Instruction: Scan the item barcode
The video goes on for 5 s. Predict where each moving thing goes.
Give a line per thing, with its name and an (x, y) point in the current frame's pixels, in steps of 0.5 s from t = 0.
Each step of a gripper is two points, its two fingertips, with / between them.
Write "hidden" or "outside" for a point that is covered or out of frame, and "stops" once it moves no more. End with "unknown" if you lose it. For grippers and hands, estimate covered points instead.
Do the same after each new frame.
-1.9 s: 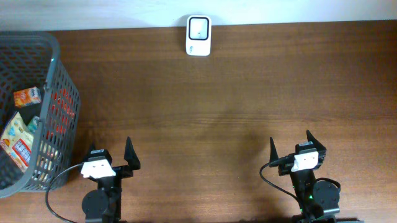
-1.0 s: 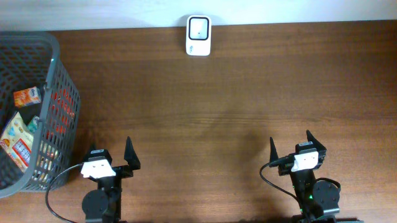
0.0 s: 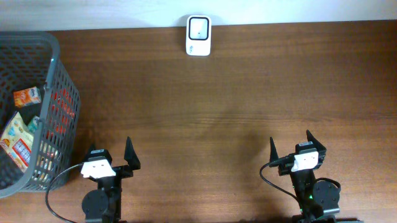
left gripper: (92, 142)/(128, 136) (93, 142)/(129, 136) (94, 142)/(130, 136) (94, 142)/(130, 136) (93, 141)/(130, 136) (91, 139)/(128, 134) (76, 113)/(126, 110) (60, 86)/(125, 84) (42, 49)/(116, 47) (31, 26)/(109, 24) outside

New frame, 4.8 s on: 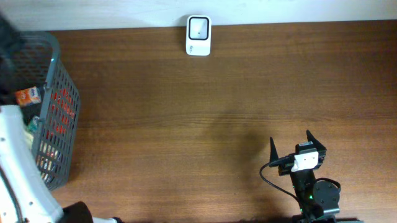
yellow snack bag: (26, 145) (26, 145) (26, 145) (26, 145) (25, 144) (22, 141) (11, 110) (30, 45) (140, 75) (182, 116) (186, 123)
left gripper: outside outside (12, 127)/(31, 124) (14, 128)/(33, 125) (16, 129)/(34, 125) (17, 128)/(34, 124) (0, 113)/(9, 109) (26, 50)/(38, 51) (133, 67)/(144, 69) (181, 110)/(191, 114) (180, 94)/(198, 100)

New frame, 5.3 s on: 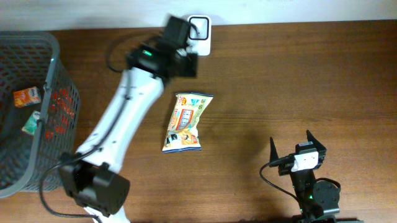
red snack bag: (60, 114) (60, 114) (60, 114) (59, 112) (50, 101) (17, 68) (87, 65) (148, 116) (152, 133) stops
left gripper: (174, 65)/(194, 69) (6, 37)/(30, 53) (28, 91)/(43, 91) (35, 105)/(45, 102) (32, 101)/(39, 99) (11, 75)/(20, 78) (78, 72)/(85, 79) (142, 108)/(146, 120) (142, 101)/(147, 120) (84, 106)/(94, 109) (26, 110)/(40, 98)

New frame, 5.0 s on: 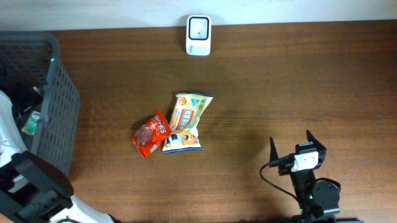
green tissue pack: (32, 123) hidden hidden hidden (53, 43) (135, 64) (192, 108) (219, 126) stops
left gripper: (26, 110)/(40, 98) (26, 116)/(39, 105) (26, 122)/(38, 112) (32, 106)/(43, 103) (46, 59)/(58, 70) (133, 62)/(139, 77) (188, 106)/(199, 109) (188, 61)/(197, 78) (138, 37)/(145, 57) (78, 69)/(90, 73) (19, 100)/(35, 88)

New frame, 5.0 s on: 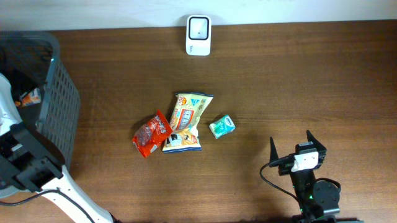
orange tissue pack: (27, 97) hidden hidden hidden hidden (123, 37) (218, 86) (230, 103) (239, 116) stops
left gripper: (19, 100)/(35, 88) (20, 102)/(34, 90) (21, 103)/(34, 92) (19, 98)/(30, 87) (24, 65)/(32, 61) (119, 37)/(127, 55) (222, 78)/(216, 95) (231, 82)/(224, 99) (221, 82)/(213, 99) (127, 65)/(131, 83) (34, 48)/(49, 66)

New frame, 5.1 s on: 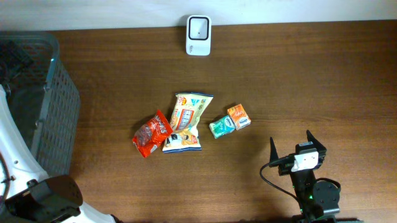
orange tissue pack: (239, 116) (239, 116) (239, 116) (239, 116) (239, 116) (239, 116) (238, 117) (236, 120) (238, 113) (249, 89) (255, 75)
right gripper: (271, 137)/(308, 130) (271, 137)/(308, 130) (271, 137)/(308, 130) (265, 139)/(301, 128) (254, 131)/(278, 121) (239, 117)/(246, 109) (239, 120)/(244, 112) (238, 120)/(243, 114) (242, 113)/(246, 109) (253, 90)/(256, 90) (261, 76)/(263, 79)

